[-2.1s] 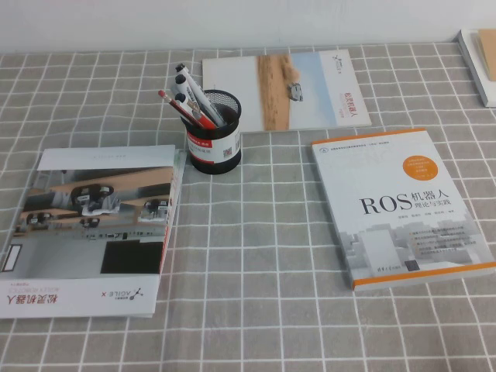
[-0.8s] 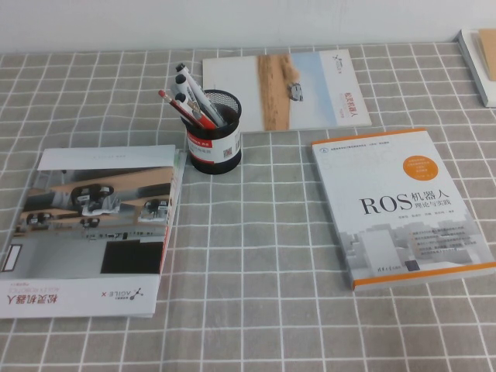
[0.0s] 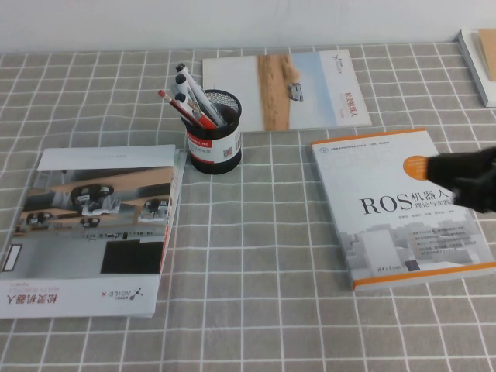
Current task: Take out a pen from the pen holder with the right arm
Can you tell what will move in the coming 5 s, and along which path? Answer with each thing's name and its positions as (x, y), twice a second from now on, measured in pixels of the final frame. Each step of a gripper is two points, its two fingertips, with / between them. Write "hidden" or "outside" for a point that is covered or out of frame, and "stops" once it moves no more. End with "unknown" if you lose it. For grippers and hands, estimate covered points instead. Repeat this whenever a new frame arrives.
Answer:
black robot gripper: (427, 172)/(428, 163) (300, 167)/(303, 160) (276, 182)/(280, 174) (271, 171)/(275, 163) (260, 130)/(267, 118) (221, 147)/(245, 109) (193, 145)/(215, 102) (183, 139)/(203, 102) (184, 135)/(203, 102) (185, 130)/(205, 98) (186, 130)/(206, 99)

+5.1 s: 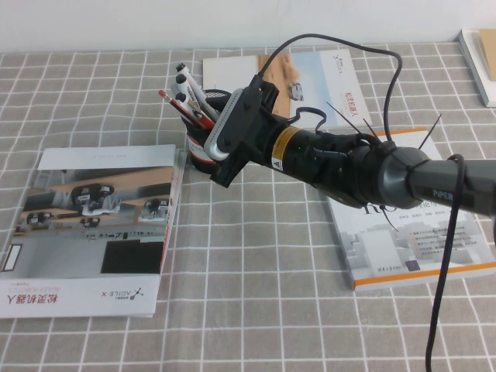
red pen: (210, 129) (210, 129) (210, 129) (210, 129) (210, 129) (210, 129) (210, 129) (210, 129) (210, 129) (211, 128) (212, 116)
black robot gripper: (186, 130)/(206, 99) (186, 130)/(206, 99) (186, 130)/(206, 99) (186, 130)/(206, 100) (186, 129)/(205, 102) (187, 129)/(205, 105) (186, 129)/(203, 107) (186, 129)/(201, 108) (189, 126)/(200, 111) (192, 121)/(199, 111) (193, 105)/(200, 95)

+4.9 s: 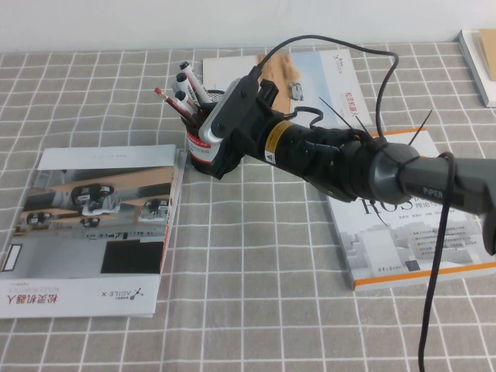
red pen: (212, 124) (213, 84) (283, 6) (299, 96) (315, 186) (317, 228) (309, 236) stops
black robot gripper: (193, 116)/(200, 107) (193, 60)/(198, 50) (271, 0)/(279, 0) (283, 76)/(293, 74) (295, 151)/(306, 149) (298, 190)/(310, 187) (293, 201)/(308, 199) (292, 194)/(314, 190) (339, 166)/(356, 160) (474, 159)/(476, 145) outside

